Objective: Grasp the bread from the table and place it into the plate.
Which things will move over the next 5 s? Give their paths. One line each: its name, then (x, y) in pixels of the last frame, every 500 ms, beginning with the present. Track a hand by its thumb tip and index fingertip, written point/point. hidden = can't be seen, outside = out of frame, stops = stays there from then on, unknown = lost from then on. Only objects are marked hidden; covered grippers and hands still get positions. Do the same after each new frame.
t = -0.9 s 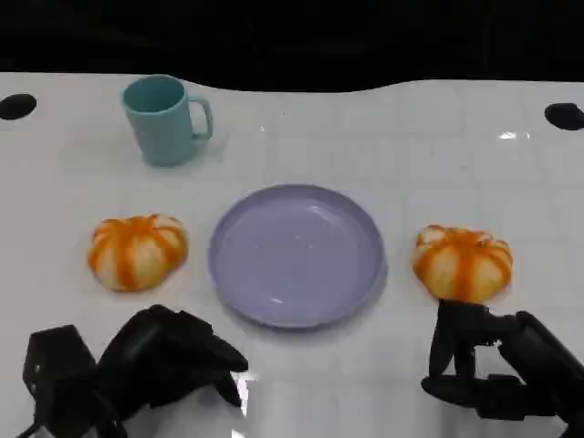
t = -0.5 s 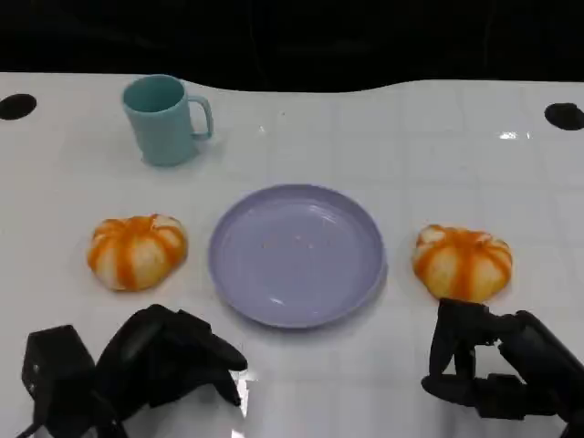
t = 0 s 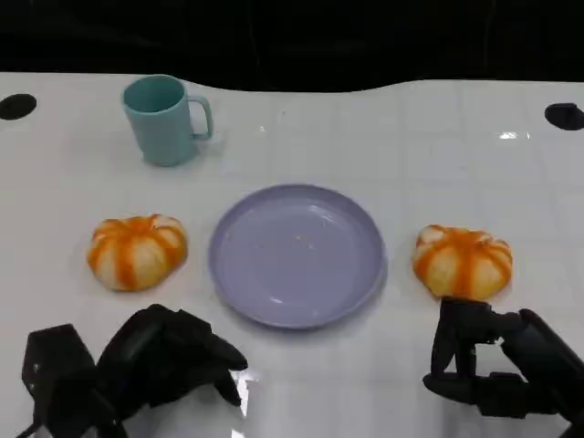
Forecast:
orange-striped bread roll: (463, 264) (463, 264) (463, 264) (463, 264) (463, 264) (463, 264) (463, 261) (459, 256) (455, 251) (439, 233) (414, 208)
right robot hand: (423, 381)/(435, 372) (433, 347)/(412, 308) (441, 342)/(417, 285) (449, 337)/(422, 262) (457, 332)/(427, 239) (460, 315)/(437, 224) (464, 309)/(445, 223) (456, 299)/(442, 222) (446, 288)/(440, 226) (431, 270)/(425, 212) (412, 249)/(400, 186)

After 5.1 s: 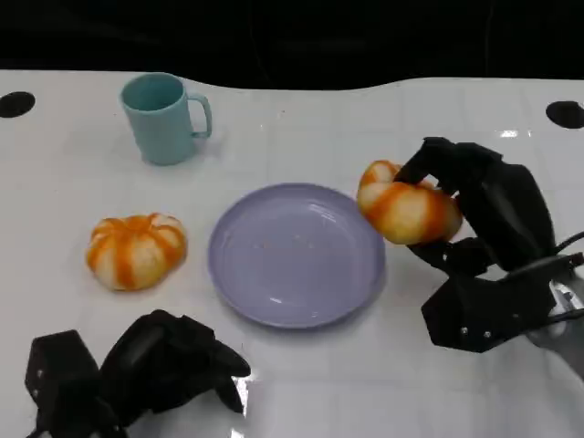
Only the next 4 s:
orange-striped bread roll: (409, 203) (339, 229) (312, 249) (293, 253) (273, 283) stops
right robot hand: (408, 245)/(395, 181) (348, 266)/(322, 206) (318, 279)/(291, 224) (310, 281)/(280, 211) (320, 282)/(289, 207) (344, 303)/(313, 231) (369, 342)/(345, 316) (392, 362)/(379, 346) (414, 383)/(413, 377)

